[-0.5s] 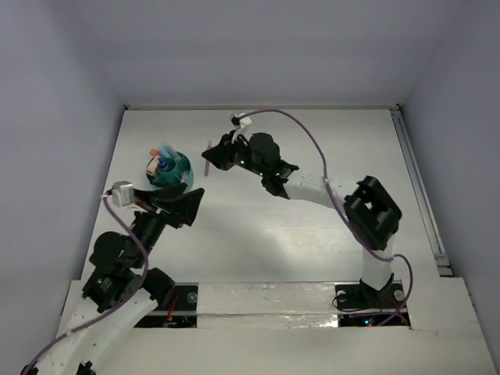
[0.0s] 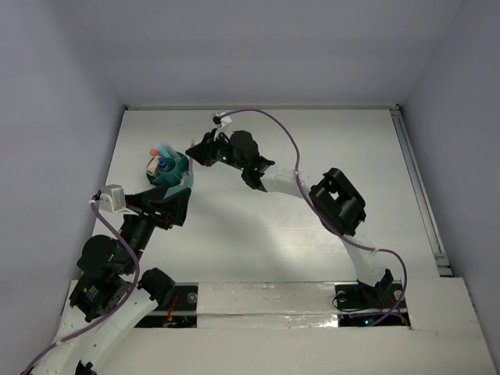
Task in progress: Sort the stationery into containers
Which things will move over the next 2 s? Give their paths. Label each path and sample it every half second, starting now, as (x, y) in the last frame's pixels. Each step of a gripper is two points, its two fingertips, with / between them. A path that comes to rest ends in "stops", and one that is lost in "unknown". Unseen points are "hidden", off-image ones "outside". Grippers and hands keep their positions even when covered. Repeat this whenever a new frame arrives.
pink pen: (191, 156) (186, 157) (186, 169) (181, 177) (181, 175)
right gripper: (185, 152)/(190, 155) (180, 150)/(184, 154) (179, 163)/(187, 173) (178, 169)/(193, 182) (231, 155)/(235, 159)

